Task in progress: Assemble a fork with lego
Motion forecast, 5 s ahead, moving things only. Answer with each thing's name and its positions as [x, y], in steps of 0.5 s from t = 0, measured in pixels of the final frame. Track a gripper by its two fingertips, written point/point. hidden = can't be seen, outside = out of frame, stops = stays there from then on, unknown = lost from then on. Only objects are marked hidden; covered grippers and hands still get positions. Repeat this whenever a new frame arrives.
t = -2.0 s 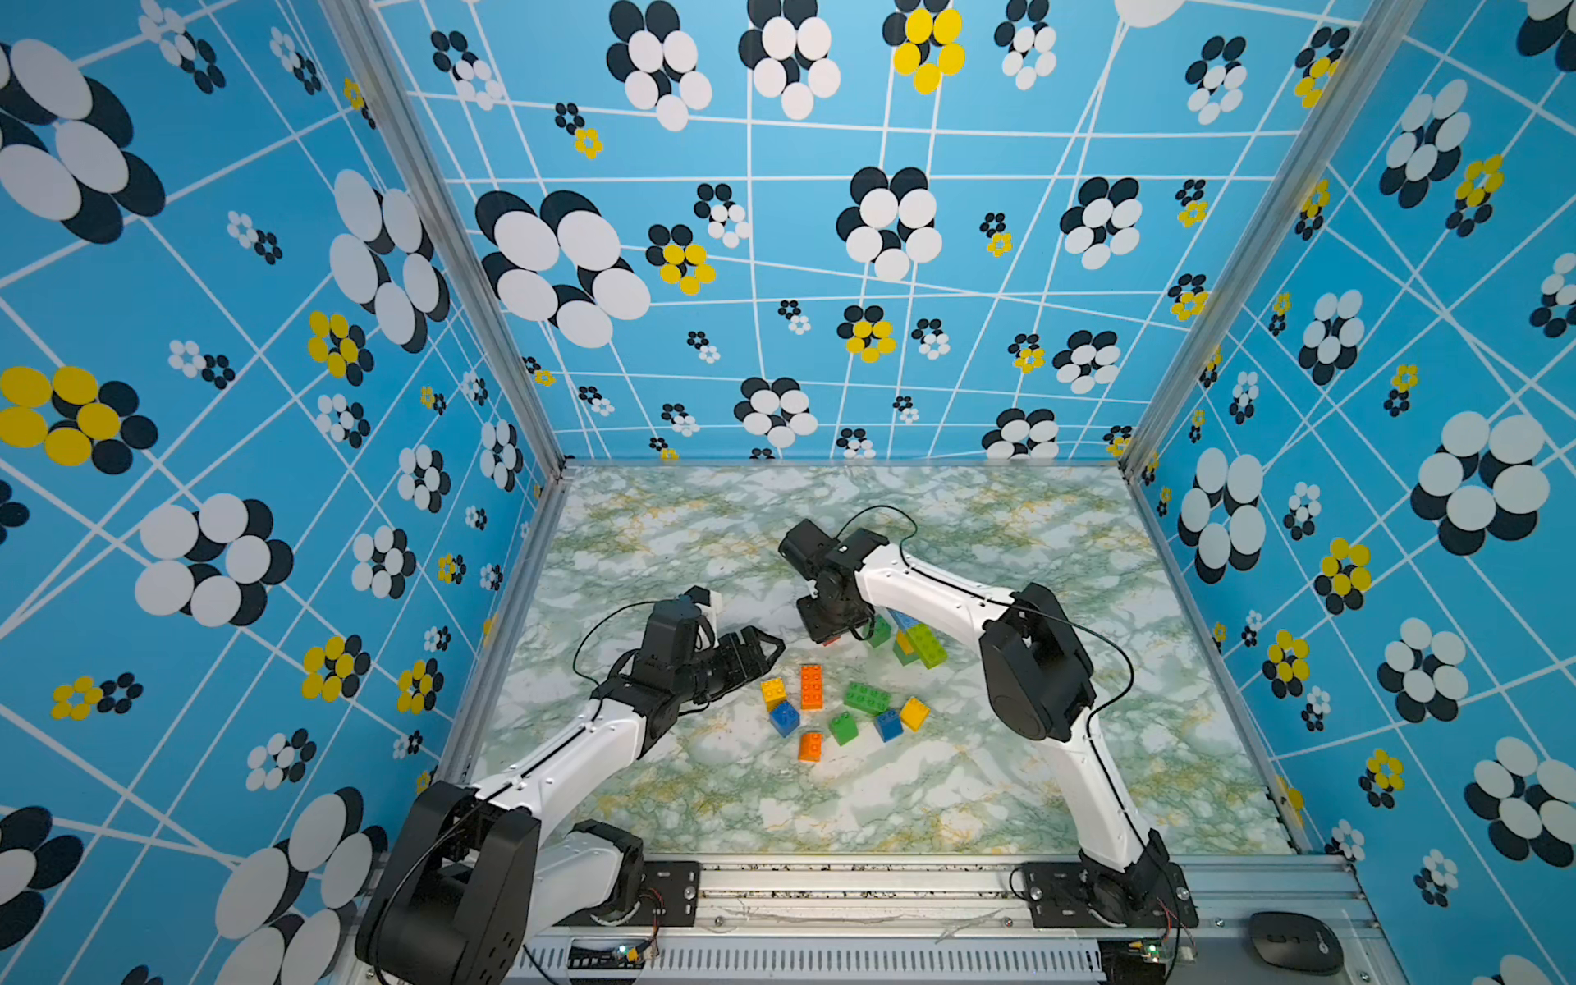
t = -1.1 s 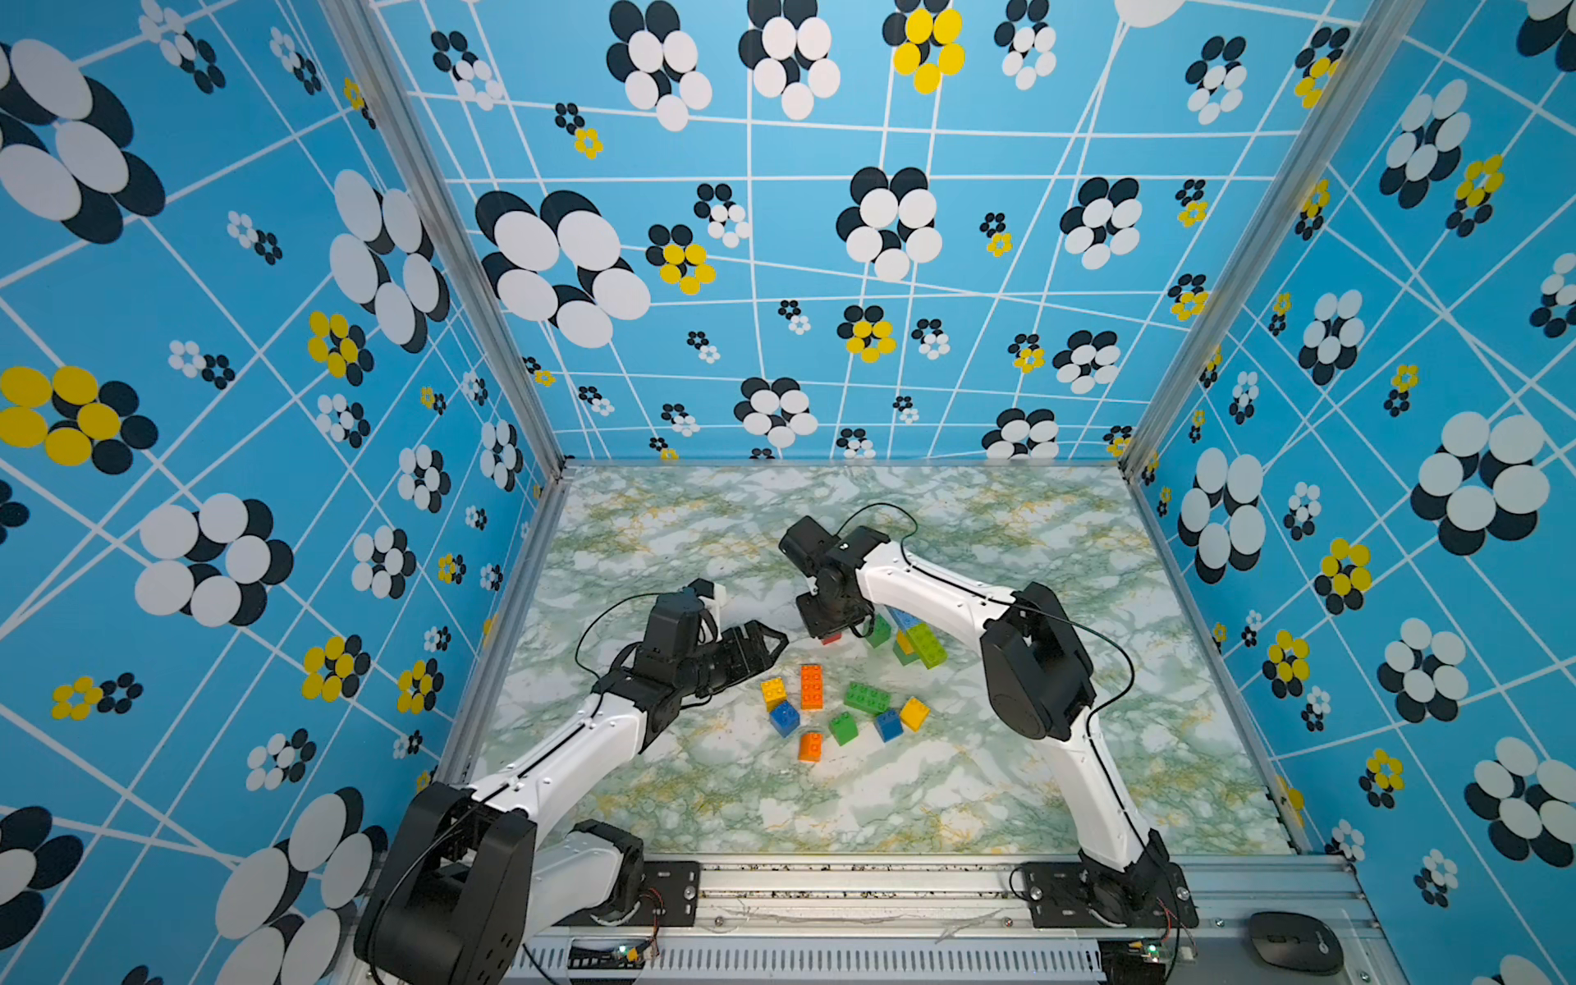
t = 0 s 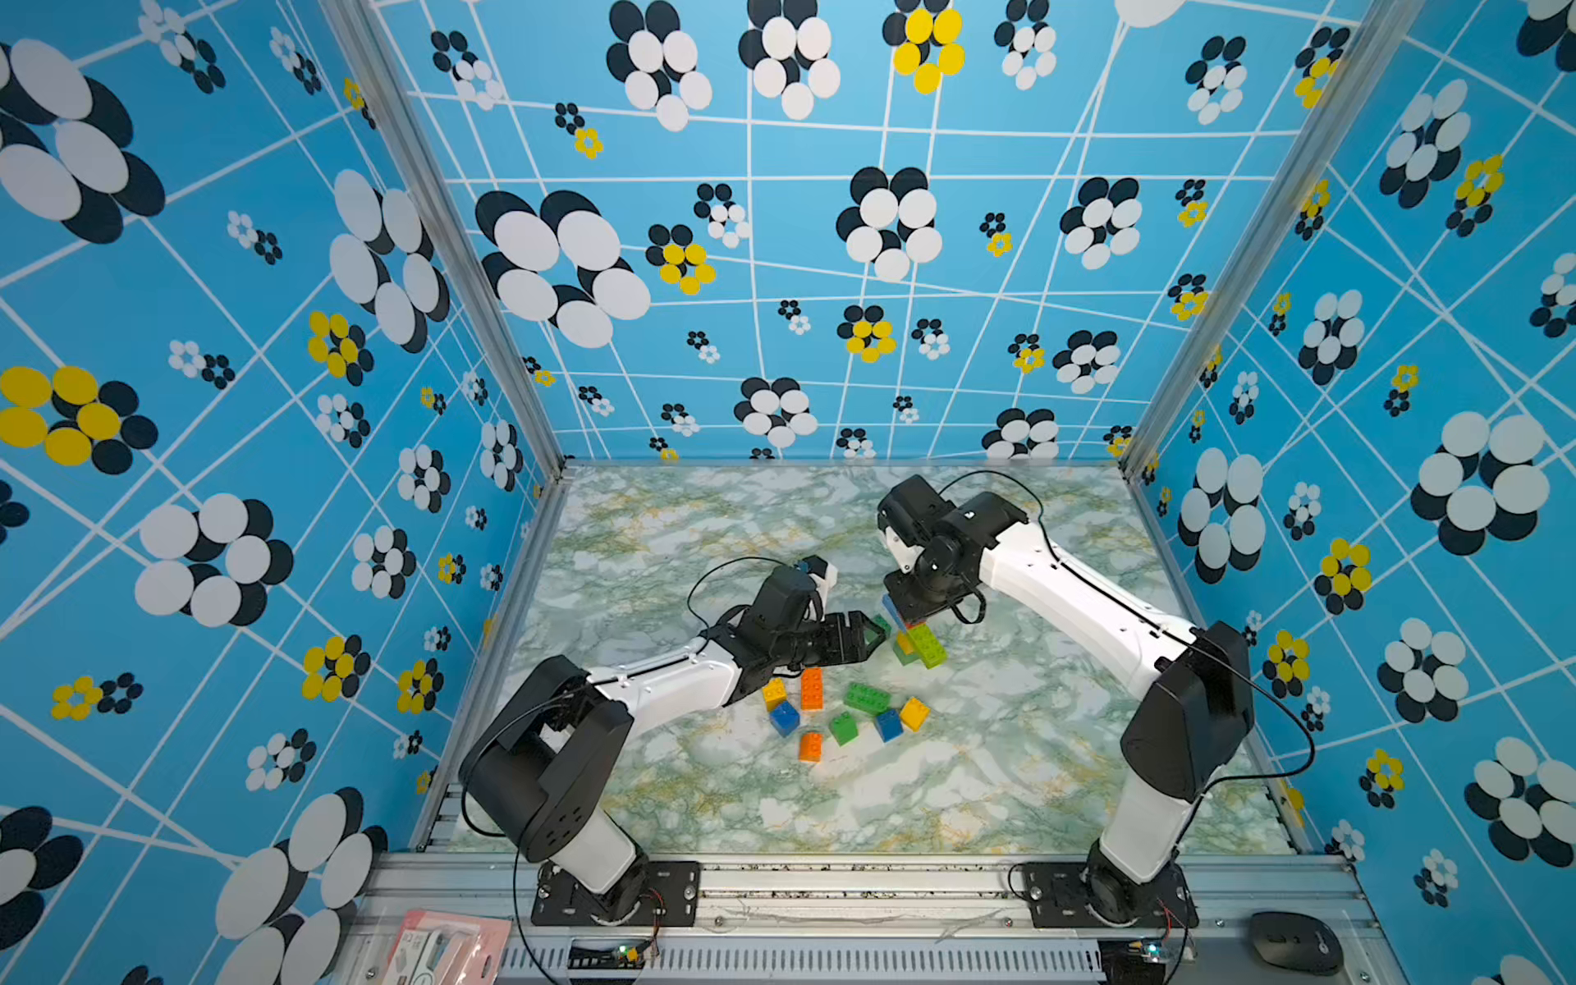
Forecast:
robot's left gripper: [846, 641]/[885, 635] [848, 640]/[887, 635] [851, 640]/[890, 636] [851, 640]/[890, 636] [851, 640]/[890, 636] [846, 636]/[885, 631] [842, 638]/[882, 632] [836, 637]/[878, 634] [806, 703]/[850, 704] stops
robot's right gripper: [903, 610]/[921, 602] [909, 611]/[926, 602] [907, 617]/[925, 608] [907, 619]/[924, 610] [907, 621]/[924, 612] [906, 621]/[921, 611] [891, 644]/[926, 613] [918, 614]/[958, 593] [883, 721]/[913, 707] [870, 717]/[896, 708] [873, 722]/[900, 714]

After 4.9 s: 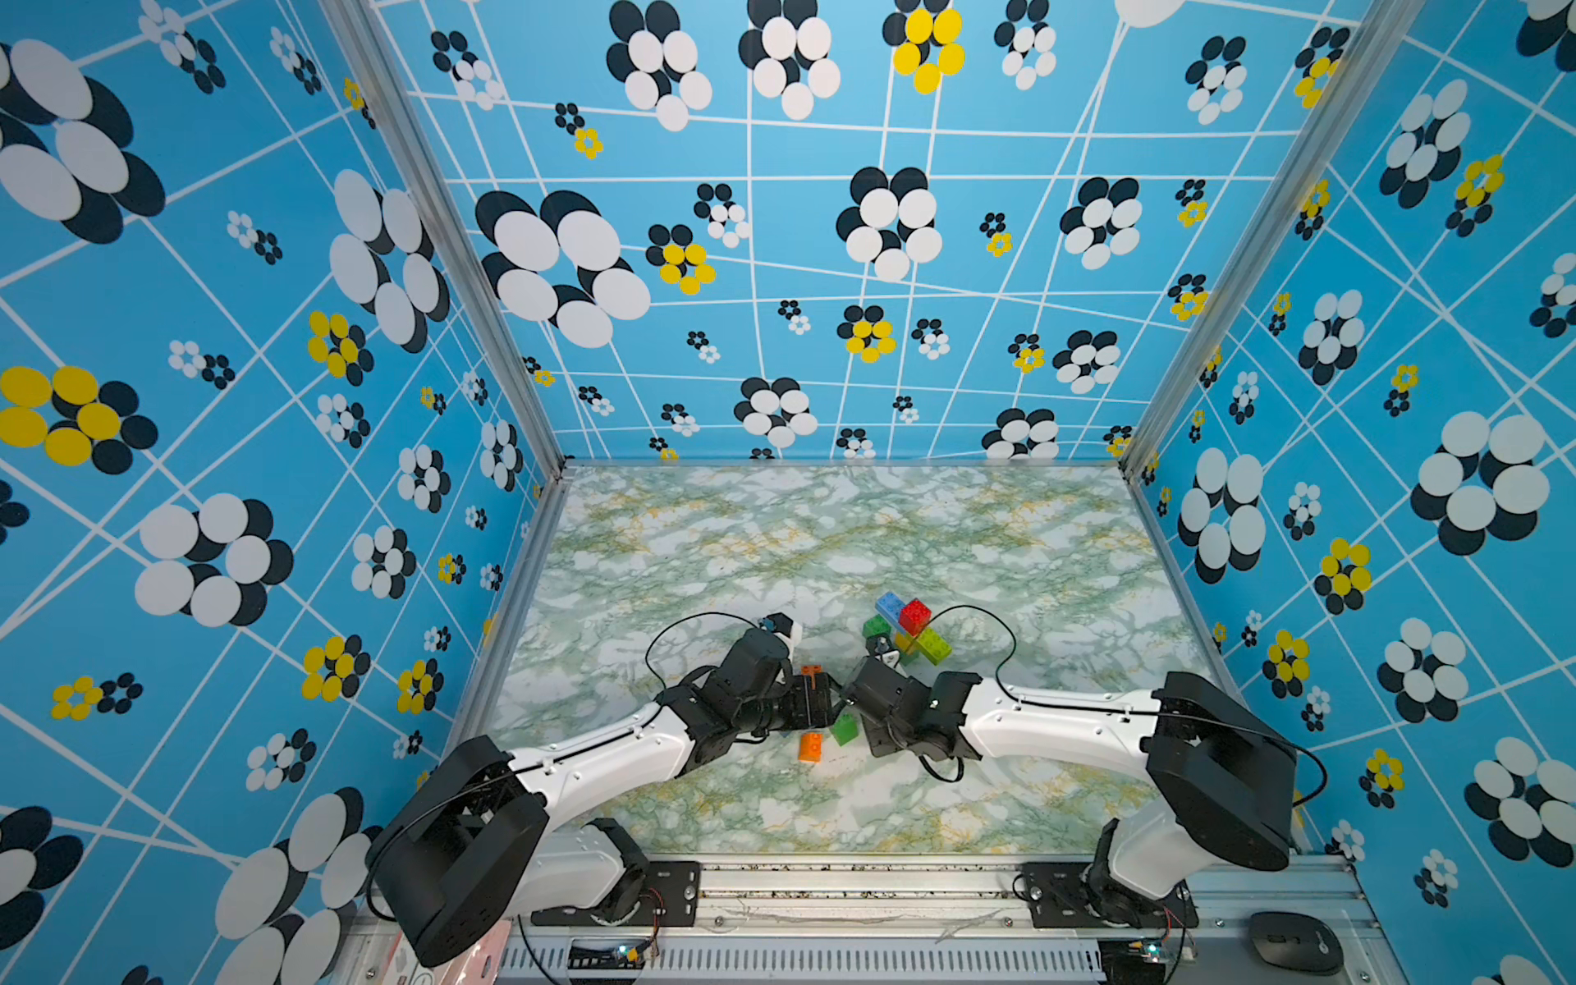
robot's left gripper: [806, 701]/[848, 696] [808, 699]/[849, 694] [824, 641]/[864, 640] [881, 588]/[911, 591] [899, 598]/[917, 599] stops
robot's right gripper: [873, 721]/[900, 713] [876, 723]/[896, 717] [884, 697]/[903, 690] [936, 651]/[956, 643] [944, 642]/[965, 634] [948, 644]/[967, 635] [957, 638]/[976, 631] [946, 646]/[959, 633] stops

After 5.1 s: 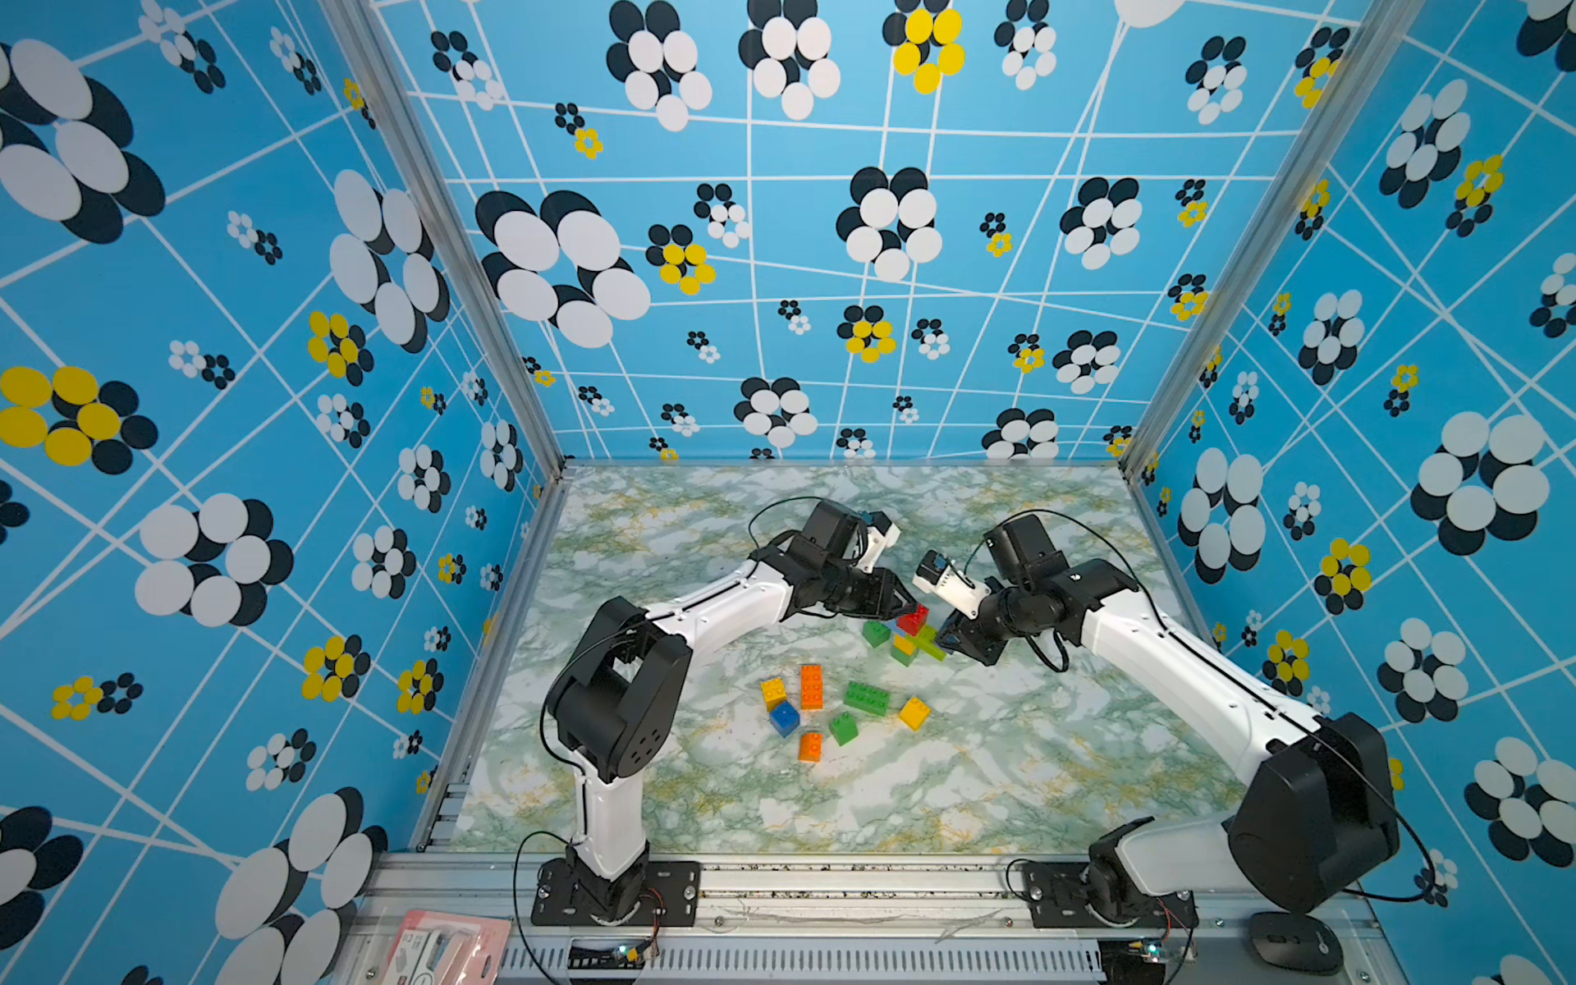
robot's right gripper: [939, 642]/[948, 626] [938, 646]/[947, 631] [937, 648]/[947, 634] [937, 645]/[946, 631] [936, 645]/[946, 631] [926, 663]/[951, 629] [921, 631]/[970, 609] [945, 624]/[982, 648] [945, 621]/[956, 658] [939, 624]/[945, 655] [939, 627]/[943, 652]

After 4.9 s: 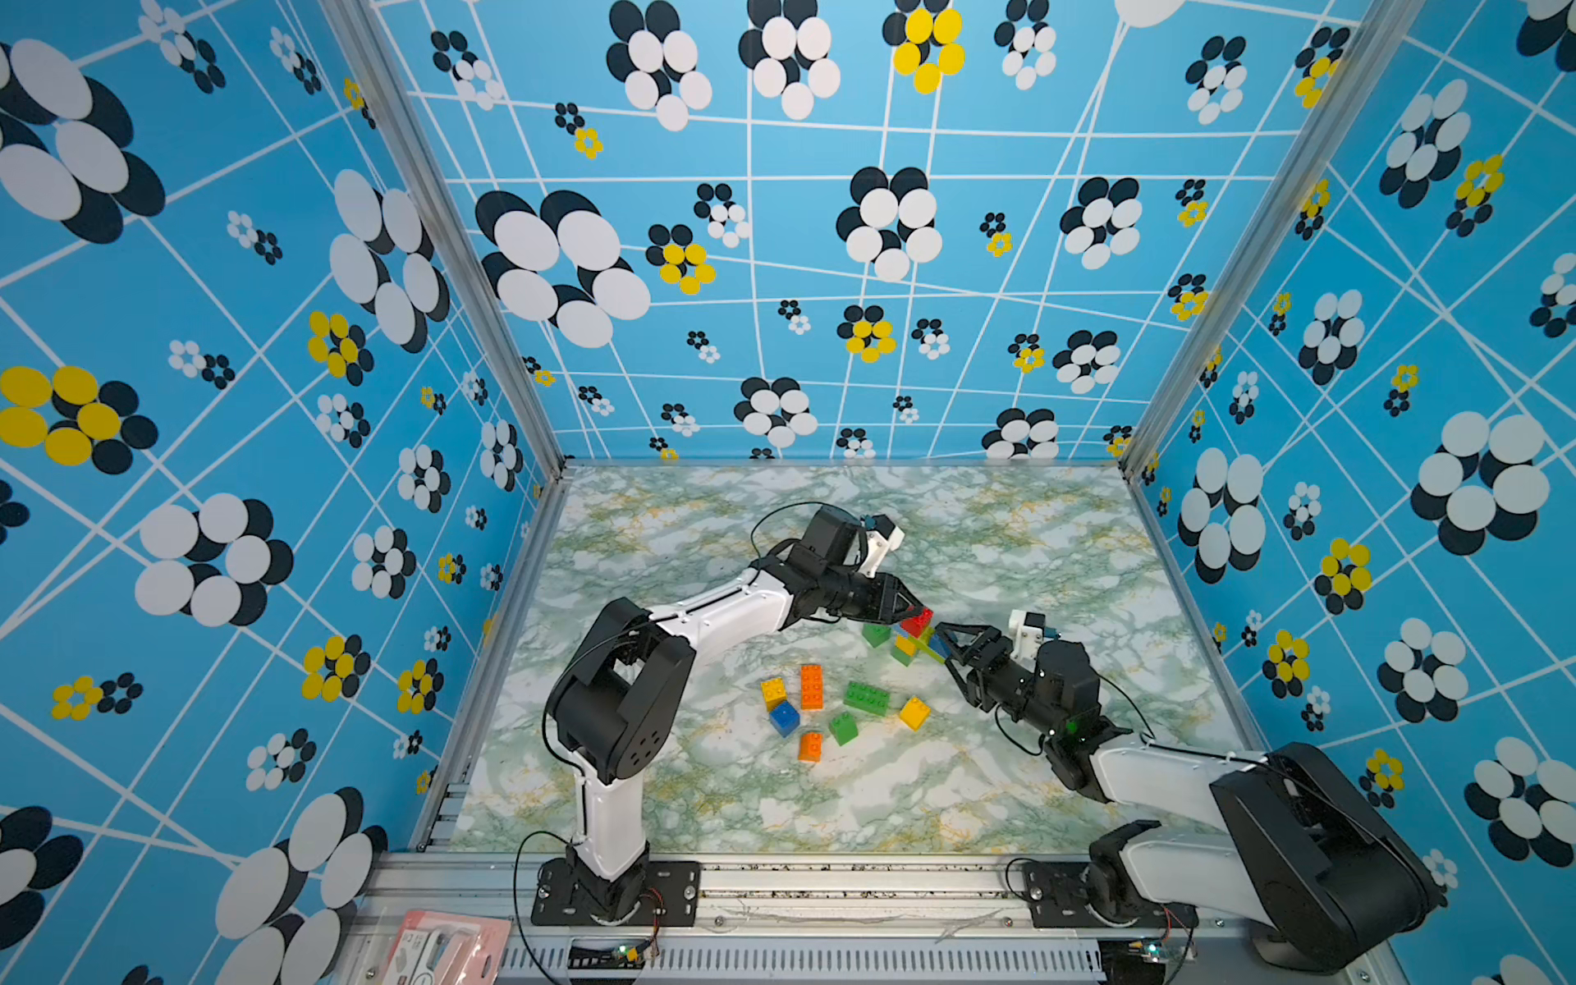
dark blue lego brick: [941, 640] [941, 640] [941, 638] [938, 638] [939, 638] [941, 638] [941, 637] [942, 634] [945, 628] [942, 617] [938, 605]
robot's left gripper: [908, 610]/[921, 611] [908, 609]/[920, 610] [907, 609]/[920, 610] [905, 608]/[917, 608] [902, 608]/[916, 608] [902, 607]/[917, 608] [900, 604]/[922, 605] [887, 589]/[914, 589] [857, 597]/[891, 599] [836, 615]/[872, 618] [831, 618]/[866, 620]
robot's right gripper: [939, 627]/[944, 654] [938, 627]/[942, 650] [940, 620]/[951, 658] [949, 647]/[985, 669] [942, 660]/[985, 670] [939, 666]/[981, 674] [935, 671]/[976, 679] [934, 663]/[975, 673] [942, 655]/[984, 669] [945, 629]/[986, 644] [948, 617]/[989, 633]

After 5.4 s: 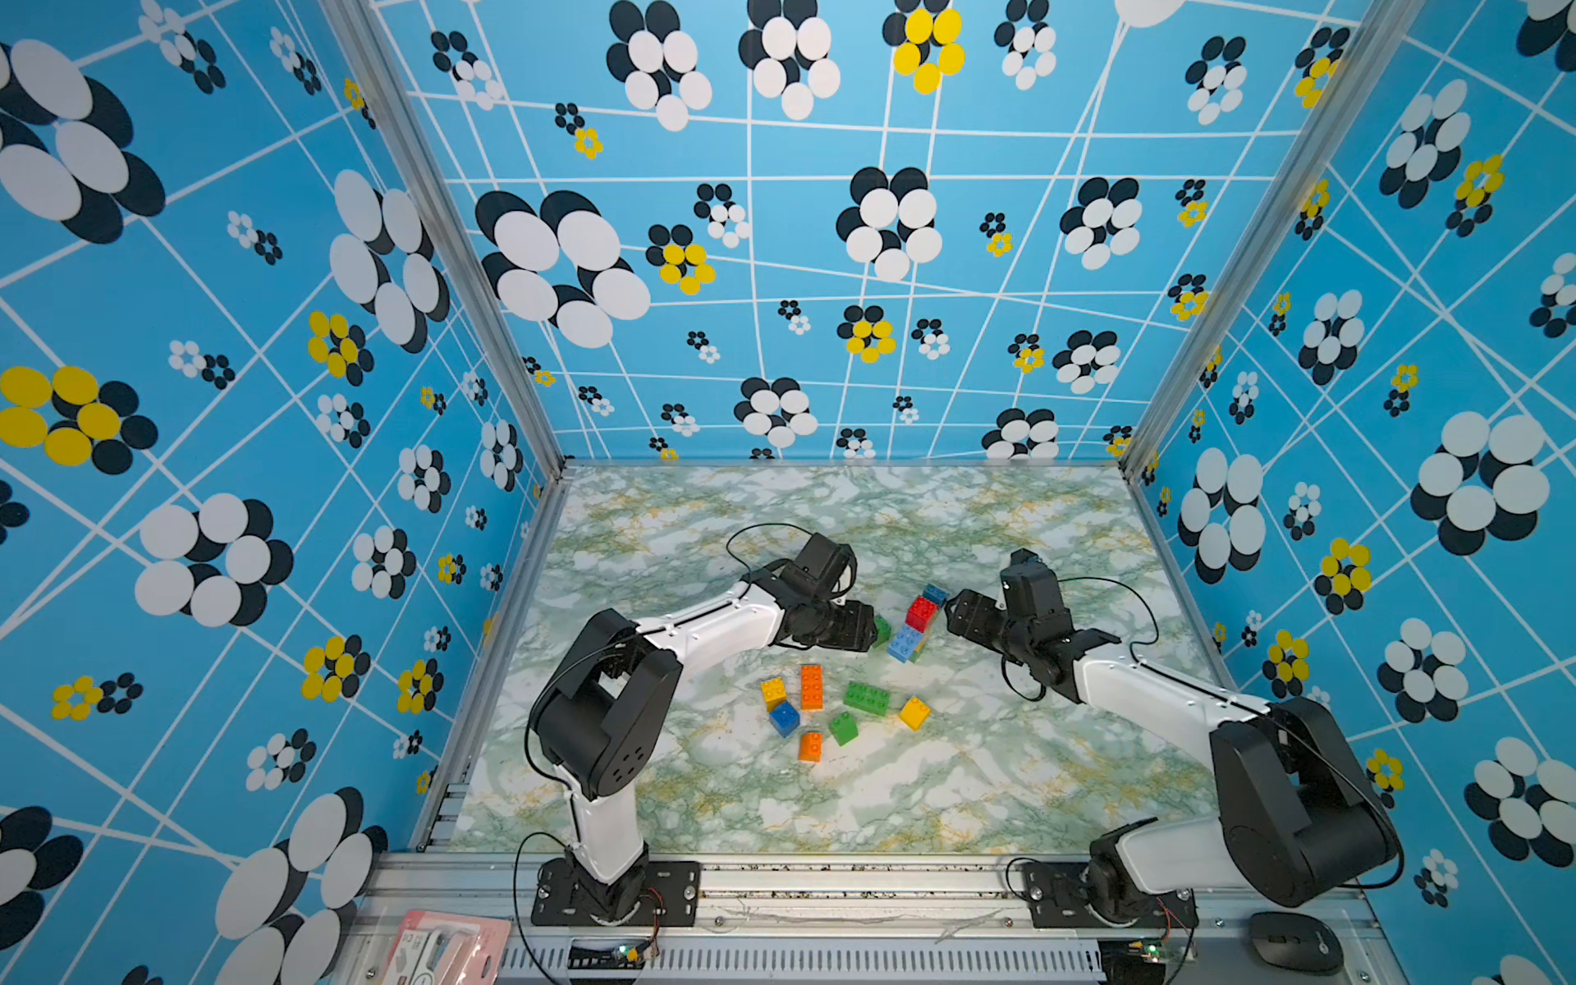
robot's left gripper: [841, 633]/[877, 637] [855, 635]/[891, 639] [864, 647]/[899, 652] [870, 648]/[907, 654] [862, 645]/[902, 651] [784, 638]/[833, 636] [743, 662]/[785, 647] stops
robot's right gripper: [948, 606]/[989, 623] [935, 604]/[975, 617] [934, 600]/[972, 611] [938, 598]/[977, 609] [972, 592]/[1017, 604] [902, 655]/[946, 642] [833, 742]/[867, 720] [828, 736]/[856, 720] stops

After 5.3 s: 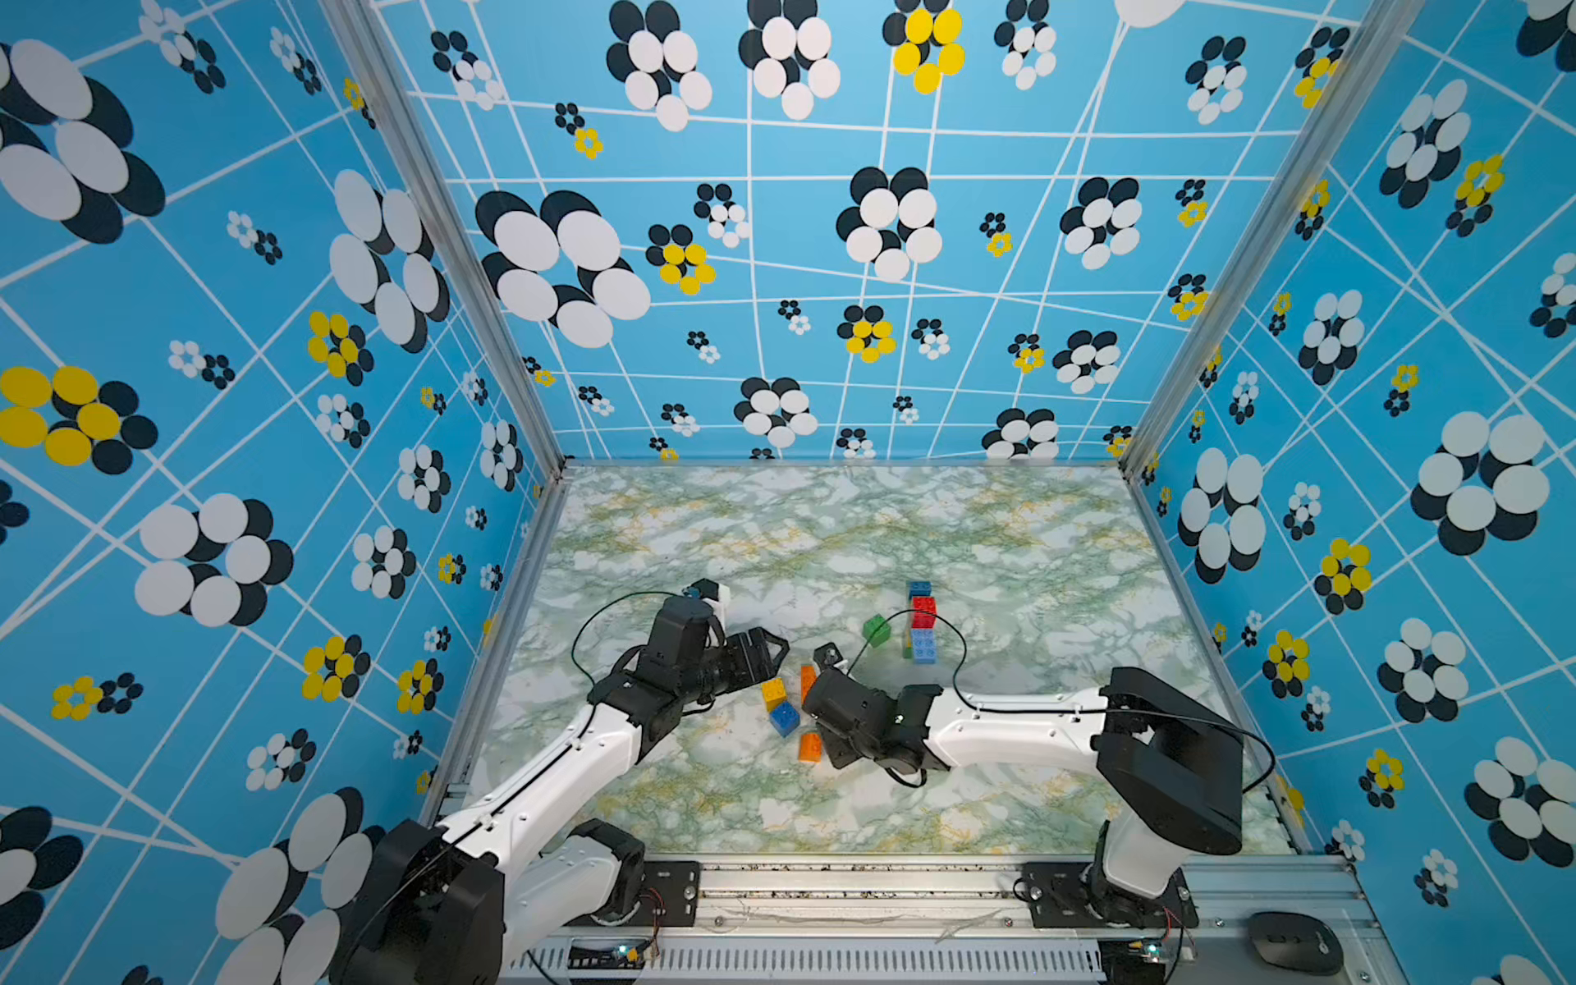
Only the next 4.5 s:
robot's left gripper: [750, 659]/[787, 646] [767, 643]/[805, 634] [814, 648]/[854, 647] [812, 644]/[853, 643] [812, 645]/[853, 644] [812, 646]/[853, 645] [818, 644]/[859, 643] [850, 603]/[889, 606] [905, 591]/[934, 598] [917, 591]/[937, 597]
robot's right gripper: [828, 727]/[847, 717] [837, 707]/[856, 699] [881, 668]/[901, 664] [897, 667]/[917, 664] [907, 669]/[927, 667] [920, 669]/[941, 667] [933, 672]/[954, 671] [949, 658]/[969, 654] stops

